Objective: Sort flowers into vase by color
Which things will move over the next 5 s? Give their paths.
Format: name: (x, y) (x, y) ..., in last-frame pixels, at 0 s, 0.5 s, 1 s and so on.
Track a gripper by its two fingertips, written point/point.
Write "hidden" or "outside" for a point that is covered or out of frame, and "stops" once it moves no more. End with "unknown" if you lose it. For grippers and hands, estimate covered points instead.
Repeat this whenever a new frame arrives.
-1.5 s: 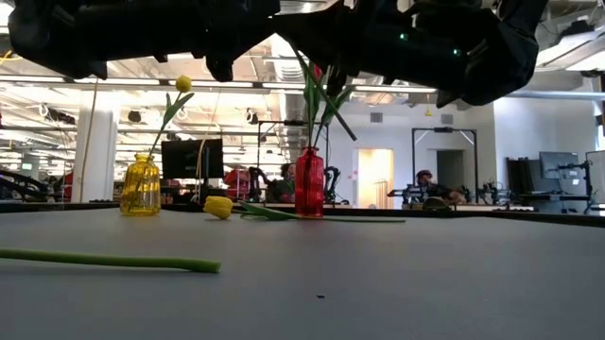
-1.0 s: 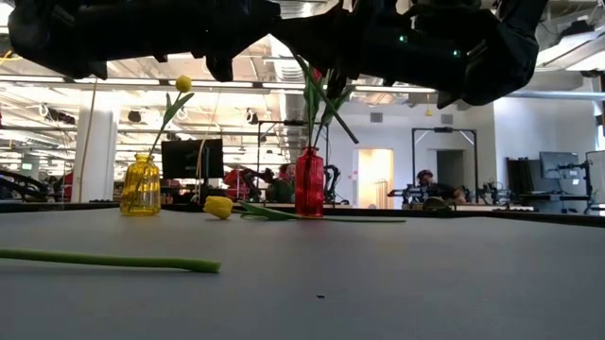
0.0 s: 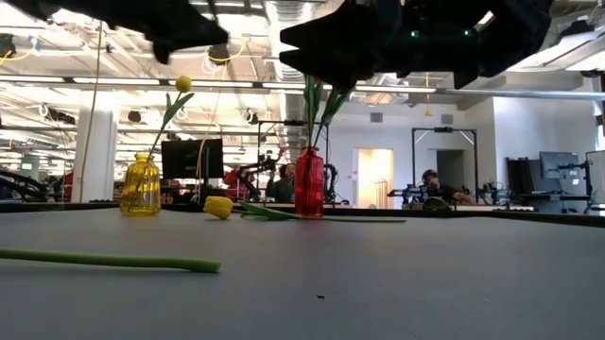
pink tulip: (212, 8) (182, 23) (153, 39) (146, 53) (153, 65) (161, 81) (165, 104) stops
robot's left gripper: (232, 38)/(232, 38) (168, 47)/(168, 47) (152, 55)/(152, 55) (151, 61)/(151, 61) (158, 76)/(158, 76) (163, 95)/(163, 95) (164, 104)/(169, 105) (149, 122)/(155, 122) (142, 127)/(146, 122) (121, 105)/(119, 92) (84, 113)/(70, 94)

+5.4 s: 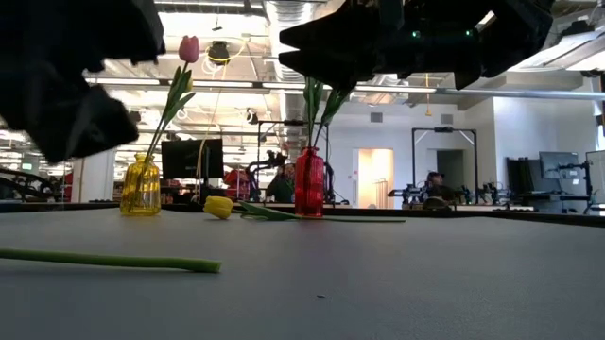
pink tulip: (109, 261) (109, 261) (109, 261) (109, 261) (120, 252) (115, 215) (139, 200) (155, 196) (161, 195) (175, 201) (207, 185)
robot's left gripper: (51, 155)/(19, 127) outside outside outside outside (81, 216)/(81, 216) (169, 212)/(169, 212) (227, 195)/(227, 195) (225, 198)/(225, 197) (235, 195)/(235, 194) (259, 152)/(258, 148)
robot's right gripper: (283, 38)/(281, 61) (283, 44)/(282, 65) (283, 49)/(282, 69) (283, 52)/(282, 72) (283, 52)/(282, 72) (296, 41)/(283, 54) (313, 137)/(300, 123) (311, 219)/(301, 194) (298, 217)/(290, 195) (301, 215)/(301, 214) (327, 206)/(327, 206)

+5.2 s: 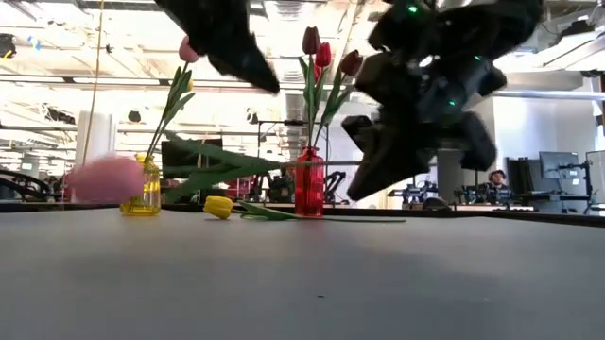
pink tulip: (222, 171) (375, 34) (410, 36) (407, 42) (393, 49) (386, 56) (385, 56) (385, 59) hidden (205, 43) (175, 39)
robot's left gripper: (278, 95)/(277, 91) (294, 63)/(295, 59) (293, 59)/(291, 53) outside outside outside outside outside outside (211, 2)/(211, 2) (184, 28)/(184, 28)
robot's right gripper: (353, 196)/(353, 195) (385, 76)/(384, 76) outside outside outside (327, 15)/(327, 15) (328, 9)/(328, 10) outside/(328, 14) (335, 27)/(326, 50) (338, 18)/(327, 47) (330, 58)/(320, 81)

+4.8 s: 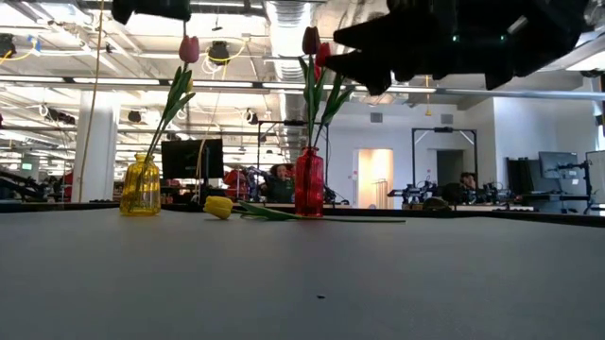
pink tulip: (184, 36) (161, 42) (165, 50) (170, 57) (172, 75) (170, 94) (168, 108) (168, 112) stops
yellow tulip: (284, 214) (284, 214) (284, 214) (284, 214) (284, 214) (284, 214) (284, 214) (284, 214) (284, 214) (281, 215) (250, 143)
robot's left gripper: (192, 18)/(192, 18) (170, 30)/(170, 30) (168, 48)/(168, 48) (178, 52)/(178, 52) (176, 71)/(176, 71) (168, 88)/(169, 88) (151, 98)/(161, 96) (119, 107)/(129, 99) (137, 136)/(144, 125) (149, 141)/(153, 128) (148, 140)/(150, 128)
robot's right gripper: (335, 38)/(324, 64) (320, 76)/(311, 96) (319, 96)/(311, 114) (321, 103)/(312, 119) (320, 104)/(312, 119) (320, 105)/(312, 120) (343, 155)/(331, 162) (351, 190)/(355, 187) (369, 220)/(372, 218) (372, 242)/(373, 241) (359, 182)/(359, 182)

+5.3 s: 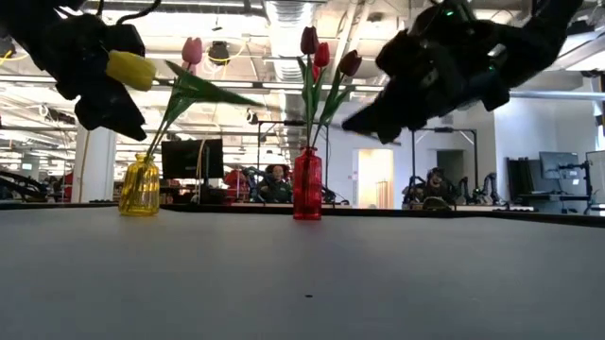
yellow tulip: (232, 99) (435, 24) (251, 106) (279, 220) (279, 220) (279, 220) (282, 219) (304, 220) (322, 223) stops
robot's left gripper: (144, 138)/(142, 125) (153, 126)/(153, 117) (182, 115)/(179, 110) (190, 144)/(188, 142) (200, 135)/(198, 130) (196, 142)/(192, 138) (194, 144)/(190, 140) (191, 148)/(186, 144) (193, 146)/(186, 143) (192, 144)/(184, 139) (190, 143)/(179, 137)
robot's right gripper: (345, 129)/(345, 129) (410, 3)/(409, 3) (362, 122)/(362, 122) (381, 194)/(381, 194) (334, 167)/(336, 174) (301, 219)/(306, 220) (314, 247)/(317, 246) (325, 240)/(325, 240) (344, 226)/(341, 227) (359, 231)/(360, 233) (381, 212)/(380, 212)

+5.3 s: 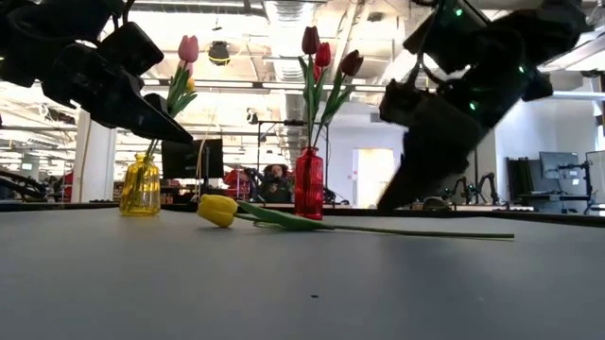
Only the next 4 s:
yellow tulip: (326, 225) (322, 225) (319, 226) (315, 227) (301, 153) (354, 69) (353, 42) (297, 38) (242, 35)
robot's left gripper: (190, 140)/(178, 135) (199, 124)/(187, 118) (200, 124)/(187, 121) (202, 132)/(190, 130) (202, 118)/(190, 113) (199, 120)/(188, 116) (200, 120)/(189, 117) (203, 88)/(192, 82) (213, 31)/(204, 21)
robot's right gripper: (380, 206)/(382, 211) (363, 253)/(368, 250) (374, 258)/(374, 257) (361, 240)/(361, 240) (325, 167)/(325, 167) (328, 15)/(327, 15) outside (252, 1)/(252, 1) (221, 9)/(222, 10)

